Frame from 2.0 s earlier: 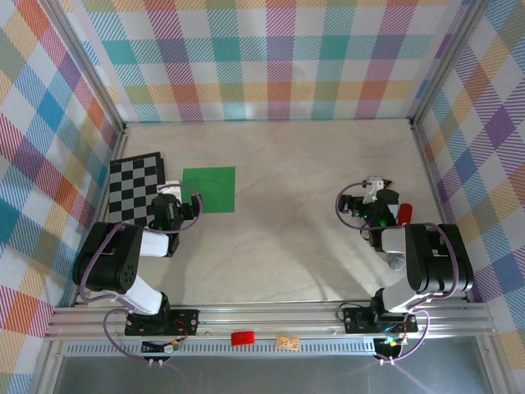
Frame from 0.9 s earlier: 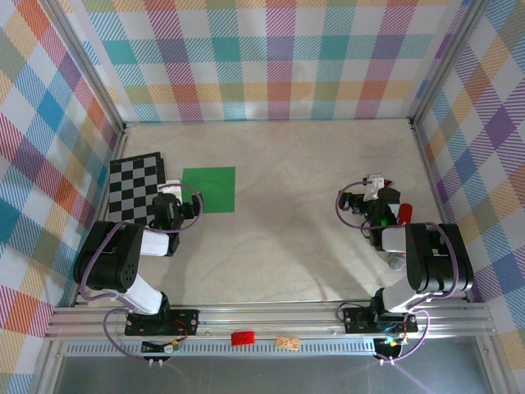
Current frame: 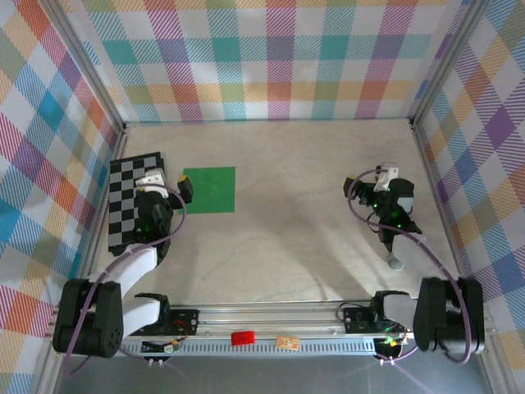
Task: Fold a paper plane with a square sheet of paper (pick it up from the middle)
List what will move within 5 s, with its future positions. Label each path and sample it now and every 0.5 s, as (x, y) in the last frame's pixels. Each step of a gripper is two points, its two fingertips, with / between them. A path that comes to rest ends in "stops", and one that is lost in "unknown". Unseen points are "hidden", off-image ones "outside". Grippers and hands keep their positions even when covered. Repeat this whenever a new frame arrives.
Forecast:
green paper sheet: (208, 190) (208, 190) (208, 190) (215, 196) (233, 210) (248, 230) (248, 230) (248, 230) (253, 231) stops
robot's left gripper: (151, 184)/(181, 178) (184, 174)/(207, 167) (203, 185)/(223, 175) (208, 190)/(229, 181) (229, 208)/(252, 201) (243, 226)/(269, 224) (242, 218)/(269, 221) (240, 229)/(267, 232) (241, 229)/(269, 230) (236, 215)/(264, 219) (244, 216)/(271, 222)
robot's right gripper: (351, 180)/(379, 180) (336, 195)/(356, 202) (336, 196)/(354, 204) (336, 196)/(353, 207) (334, 191)/(350, 203) (336, 207)/(353, 216) (336, 214)/(354, 224) (338, 216)/(357, 227) (339, 213)/(358, 224) (336, 213)/(354, 224) (335, 215)/(353, 226)

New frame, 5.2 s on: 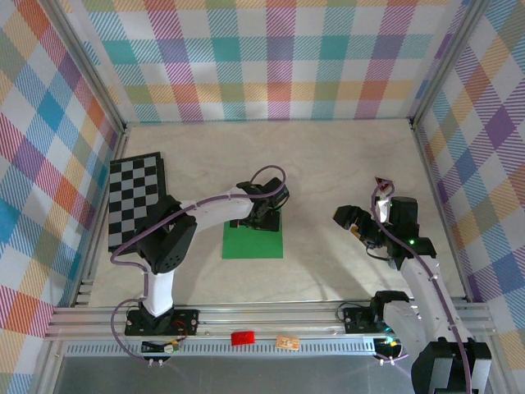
green paper sheet: (253, 231) (253, 231) (253, 231) (253, 231) (255, 230) (267, 228) (291, 223) (296, 222) (292, 227) (287, 231) (282, 233)
robot's left gripper: (239, 221)/(267, 225) (239, 227)/(266, 229) (238, 227)/(265, 228) (239, 228)/(265, 229) (244, 228)/(262, 228) (259, 226)/(269, 225) (285, 221)/(293, 218) (290, 220)/(296, 217) (290, 220)/(297, 217) (280, 228)/(288, 226) (269, 231)/(283, 228)
robot's right gripper: (335, 216)/(352, 228) (329, 219)/(345, 231) (325, 219)/(340, 231) (326, 218)/(343, 230) (328, 203)/(345, 217) (335, 197)/(354, 212) (336, 190)/(352, 205) (327, 192)/(342, 206) (325, 193)/(338, 208) (318, 193)/(332, 209) (316, 199)/(331, 215)

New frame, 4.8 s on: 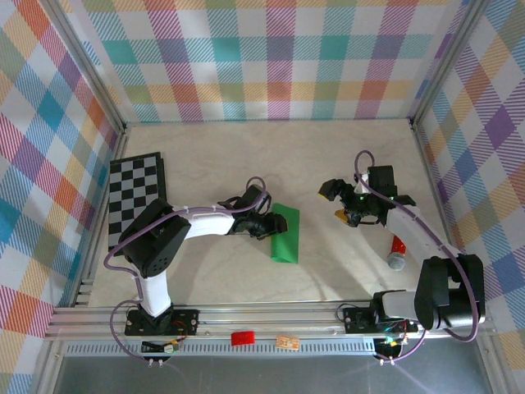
robot's left gripper: (274, 232)/(284, 229) (261, 231)/(276, 230) (258, 231)/(272, 230) stops
robot's right gripper: (319, 196)/(336, 212) (313, 199)/(325, 213) (309, 201)/(320, 213) (308, 202)/(320, 215) (308, 202)/(320, 215) (308, 202)/(320, 215) (308, 202)/(320, 215) (308, 203)/(320, 216) (307, 204)/(319, 217) (303, 214)/(310, 220) (294, 228)/(295, 228)

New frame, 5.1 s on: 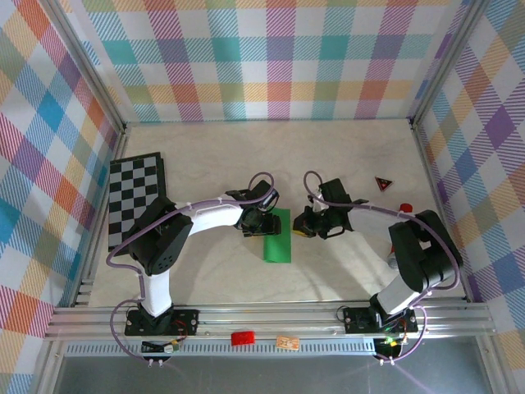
robot's left gripper: (257, 233)/(273, 233) (257, 233)/(273, 233) (256, 234)/(273, 233) (256, 234)/(273, 233) (258, 230)/(276, 229) (276, 216)/(276, 216) (279, 224)/(279, 224) (273, 231)/(274, 230) (271, 230)/(271, 230) (270, 224)/(271, 224) (269, 219)/(270, 218)
robot's right gripper: (293, 230)/(293, 231) (287, 236)/(287, 236) (284, 235)/(284, 235) (283, 236)/(283, 236) (284, 235)/(285, 236) (288, 232)/(288, 232) stops

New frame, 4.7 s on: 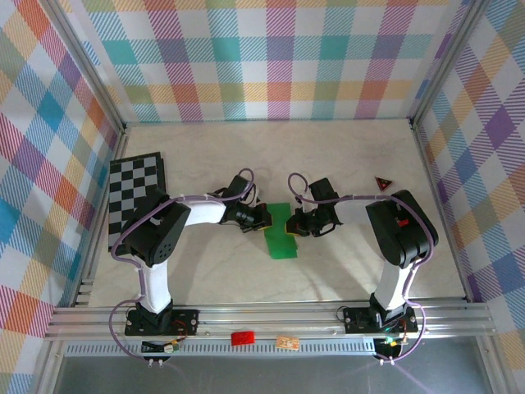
robot's left gripper: (270, 224)/(270, 224) (271, 219)/(271, 219) (266, 214)/(266, 214) (260, 207)/(260, 207) (271, 206)/(272, 206) (264, 204)/(264, 204) (258, 200)/(259, 200) (277, 232)/(277, 232) (270, 239)/(270, 239) (272, 229)/(272, 228) (269, 235)/(269, 235)

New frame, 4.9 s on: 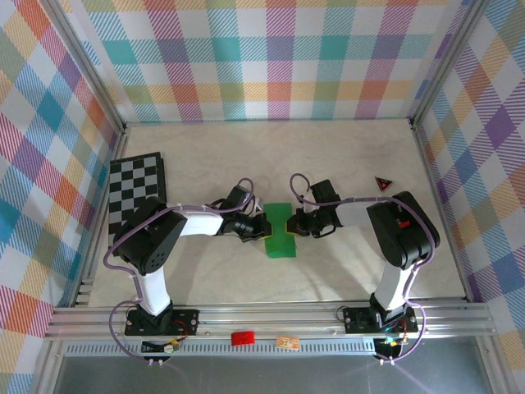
robot's left gripper: (271, 234)/(271, 233) (264, 238)/(264, 238) (274, 238)/(274, 238) (263, 248)/(264, 248) (275, 247)/(275, 247) (265, 256)/(266, 256) (274, 246)/(274, 246) (269, 258)/(269, 258) (262, 258)/(262, 258) (268, 225)/(268, 225) (273, 206)/(274, 205)
robot's right gripper: (288, 232)/(289, 232) (288, 232)/(289, 232) (288, 232)/(289, 232) (288, 232)/(289, 232) (288, 232)/(289, 232) (288, 232)/(289, 232) (288, 232)/(289, 232) (288, 232)/(289, 232) (288, 232)/(289, 232) (290, 220)/(293, 221) (296, 235)/(303, 239)

